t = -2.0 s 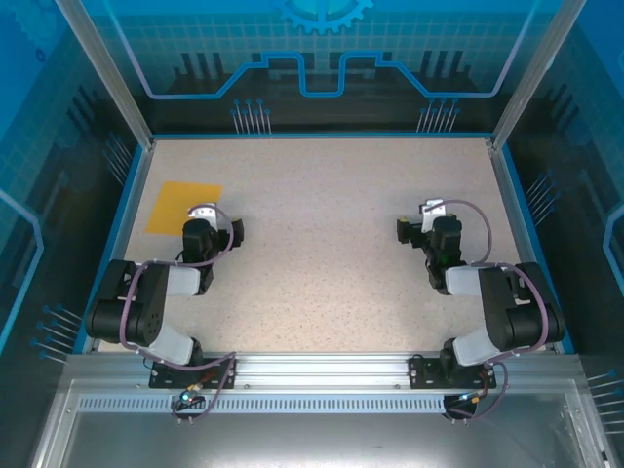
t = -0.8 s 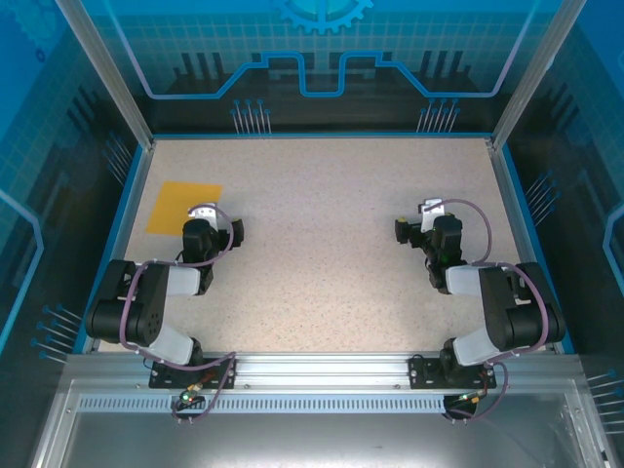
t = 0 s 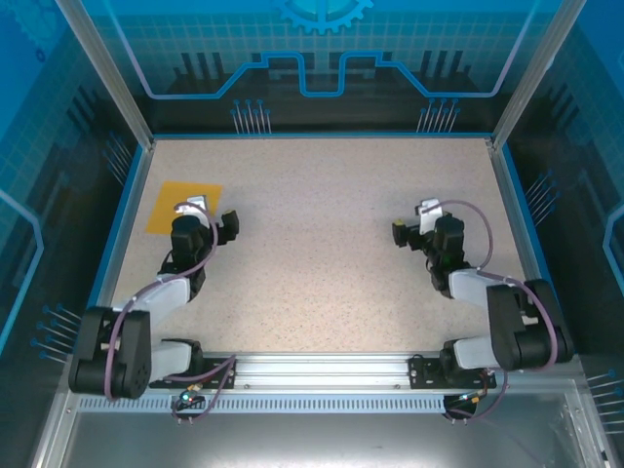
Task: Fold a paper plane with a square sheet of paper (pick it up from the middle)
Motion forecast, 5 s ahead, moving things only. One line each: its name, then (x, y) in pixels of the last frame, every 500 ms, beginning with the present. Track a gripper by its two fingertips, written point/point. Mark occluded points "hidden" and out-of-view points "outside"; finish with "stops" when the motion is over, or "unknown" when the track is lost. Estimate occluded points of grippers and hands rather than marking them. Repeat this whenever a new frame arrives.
orange square paper sheet: (184, 209) (184, 209) (184, 209) (204, 211) (229, 214) (254, 220) (254, 220) (277, 235) (296, 247) (302, 252) (302, 252)
robot's left gripper: (195, 217)/(228, 212) (192, 210)/(221, 193) (196, 211)/(221, 191) (207, 231)/(228, 210) (243, 236)/(264, 215) (266, 241)/(290, 223) (253, 227)/(277, 209) (269, 247)/(291, 228) (299, 266)/(322, 247) (286, 256)/(312, 240) (246, 250)/(268, 230)
robot's right gripper: (400, 221)/(432, 214) (397, 202)/(428, 205) (370, 223)/(394, 224) (362, 232)/(386, 236) (359, 242)/(384, 248) (354, 247)/(380, 252) (345, 254)/(372, 259) (355, 259)/(385, 266) (369, 271)/(399, 279) (355, 284)/(384, 288) (312, 271)/(343, 272)

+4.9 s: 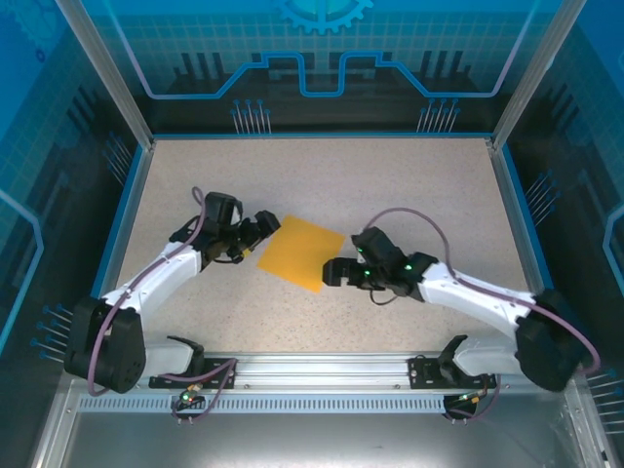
orange square paper sheet: (302, 252) (302, 252) (307, 253) (316, 253) (321, 254) (328, 256) stops
robot's left gripper: (253, 247)/(277, 227) (231, 253)/(254, 233) (230, 256)/(253, 236) (235, 259)/(258, 242) (234, 255)/(258, 238) (234, 249)/(258, 233) (228, 240)/(251, 225) (231, 240)/(255, 226) (233, 242)/(257, 228) (227, 234)/(251, 221) (226, 239)/(249, 225)
robot's right gripper: (327, 274)/(357, 277) (280, 279)/(310, 280) (296, 284)/(323, 285) (323, 264)/(349, 263) (317, 253)/(342, 256) (327, 260)/(353, 264) (334, 229)/(368, 230) (336, 249)/(369, 249) (320, 253)/(351, 251) (318, 257)/(349, 256) (317, 262)/(345, 254)

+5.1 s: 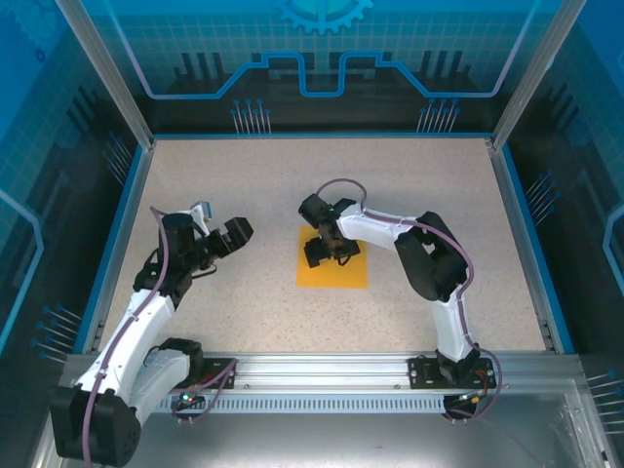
robot's right gripper: (317, 262)/(345, 254) (316, 250)/(349, 251) (317, 256)/(350, 257) (318, 257)/(349, 258) (318, 256)/(350, 255) (316, 257)/(349, 257) (318, 257)/(346, 257) (322, 257)/(346, 257) (325, 254)/(336, 253) (313, 236)/(333, 237) (321, 252)/(348, 251)

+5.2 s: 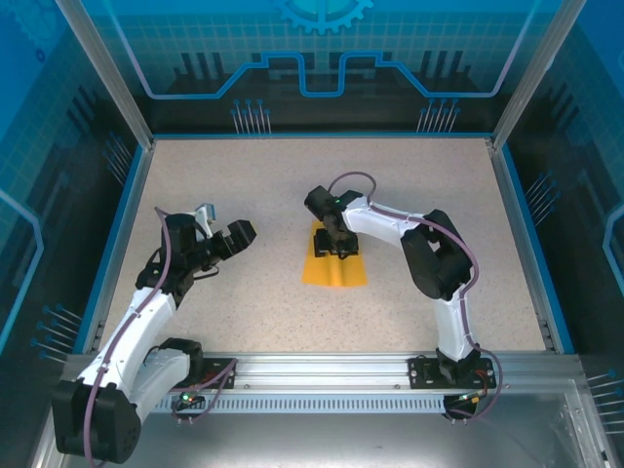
orange square paper sheet: (334, 254) (334, 248) (320, 242) (327, 250) (331, 254) stops
robot's left gripper: (230, 242)/(253, 229) (230, 242)/(253, 229) (231, 242)/(254, 229) (251, 249)/(272, 237) (267, 250)/(289, 240) (273, 250)/(295, 241) (273, 252)/(296, 243) (274, 252)/(297, 243) (273, 251)/(296, 242) (283, 246)/(294, 242) (314, 247)/(315, 246)
robot's right gripper: (324, 254)/(344, 254) (331, 248)/(340, 248) (313, 234)/(320, 235) (331, 249)/(343, 254) (338, 254)/(353, 258) (344, 258)/(360, 262) stops

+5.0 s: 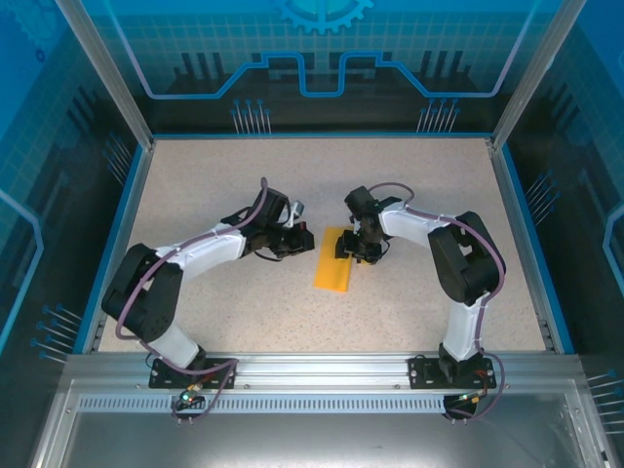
robot's left gripper: (314, 247)/(314, 246) (326, 251)/(326, 251) (328, 256)/(329, 256) (327, 261)/(327, 261) stops
robot's right gripper: (341, 259)/(358, 262) (341, 260)/(358, 263) (342, 260)/(359, 263) (341, 260)/(358, 263) (346, 247)/(356, 250) (337, 256)/(339, 257) (345, 272)/(347, 273) (345, 270)/(347, 271) (343, 278)/(345, 279) (338, 281)/(340, 281) (342, 286)/(344, 287)

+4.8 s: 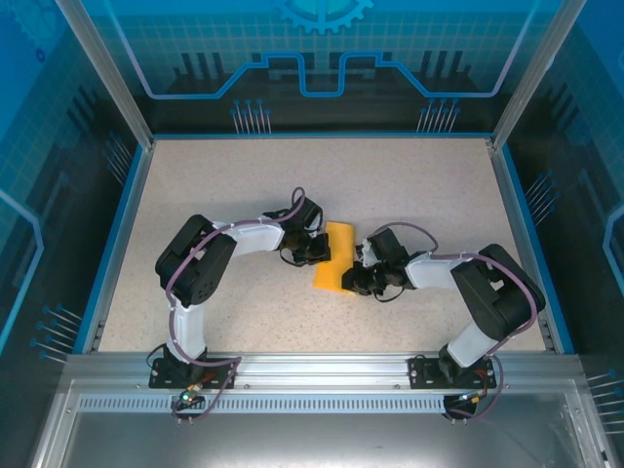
robot's right gripper: (341, 287)/(344, 288) (341, 283)/(343, 284) (342, 290)/(345, 291) (345, 258)/(347, 259) (346, 266)/(348, 267) (345, 253)/(347, 254) (345, 255)/(348, 256) (345, 248)/(347, 249) (348, 236)/(350, 238) (349, 239)/(352, 241) (349, 233)/(352, 234)

